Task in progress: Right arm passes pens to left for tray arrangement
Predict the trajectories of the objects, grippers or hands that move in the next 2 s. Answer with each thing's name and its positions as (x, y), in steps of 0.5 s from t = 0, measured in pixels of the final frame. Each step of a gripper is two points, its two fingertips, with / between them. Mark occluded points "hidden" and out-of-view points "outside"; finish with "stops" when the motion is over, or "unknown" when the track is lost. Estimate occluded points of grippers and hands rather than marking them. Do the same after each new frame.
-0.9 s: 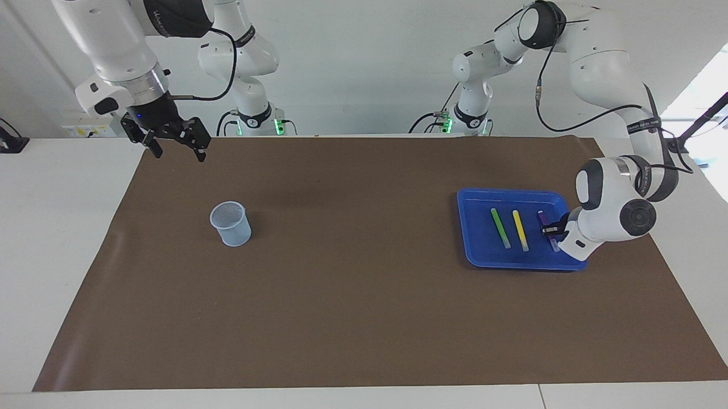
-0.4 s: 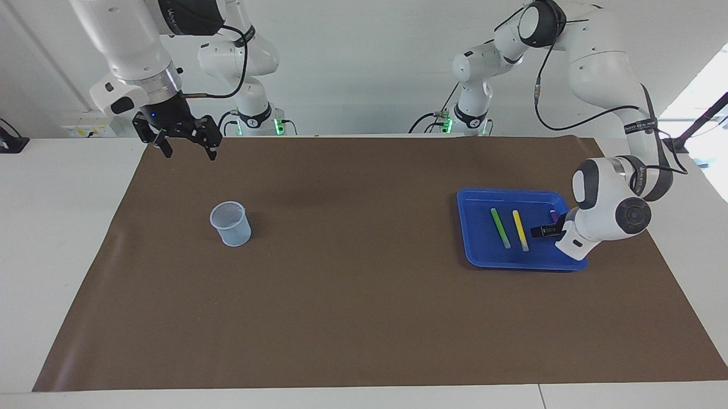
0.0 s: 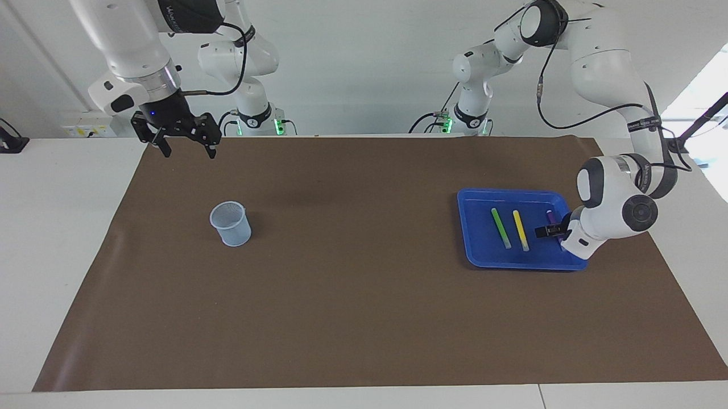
robot's left gripper: (541, 234)/(570, 228) (541, 221)/(570, 215) (561, 179)/(594, 171) (543, 160)/(578, 154) (547, 147)/(583, 142)

